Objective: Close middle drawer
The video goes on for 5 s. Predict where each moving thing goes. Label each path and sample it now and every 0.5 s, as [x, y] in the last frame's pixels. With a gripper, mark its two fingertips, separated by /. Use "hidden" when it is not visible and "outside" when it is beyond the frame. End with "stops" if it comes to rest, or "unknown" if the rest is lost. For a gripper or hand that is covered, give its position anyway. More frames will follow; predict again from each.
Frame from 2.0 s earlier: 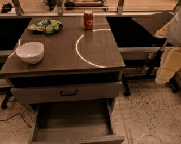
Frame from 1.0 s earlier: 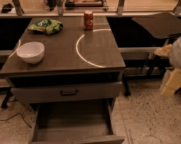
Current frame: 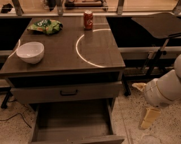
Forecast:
gray drawer with black handle: [74, 124] [74, 124] [74, 124] [74, 124] [74, 124] [74, 124] [74, 124] [73, 122] [73, 120] stops
robot gripper: [132, 85]/[142, 128] [125, 94]/[134, 134] [118, 104]/[126, 140] [112, 111]/[120, 143] [108, 114]/[116, 143] [105, 117]/[112, 143] [102, 120]/[107, 143] [100, 121]/[104, 134] [99, 122]/[100, 124] [99, 120]/[100, 123] [102, 123]/[103, 126]

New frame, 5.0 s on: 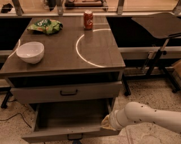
gray drawer with black handle: [73, 120] [73, 120] [73, 120] [73, 120] [72, 117] [72, 115] [72, 113] stops
robot gripper: [102, 123]/[103, 126] [107, 131]/[107, 134] [107, 134]/[108, 137] [105, 131]/[106, 134] [103, 127]/[104, 130] [101, 119]/[102, 122] [98, 112]/[99, 115] [101, 113]/[101, 117] [107, 116]/[108, 119] [108, 119]/[109, 122] [106, 121]/[107, 124]

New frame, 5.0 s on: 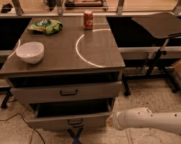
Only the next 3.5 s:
gray drawer with black handle: [72, 113] [72, 113] [72, 112] [72, 110] [72, 109] stops
robot gripper: [106, 121]/[107, 124] [105, 120]/[105, 124] [104, 117]/[104, 120] [101, 112]/[102, 115] [100, 110]/[100, 113] [102, 111]/[102, 115] [109, 119]/[110, 123] [117, 121]/[118, 124]

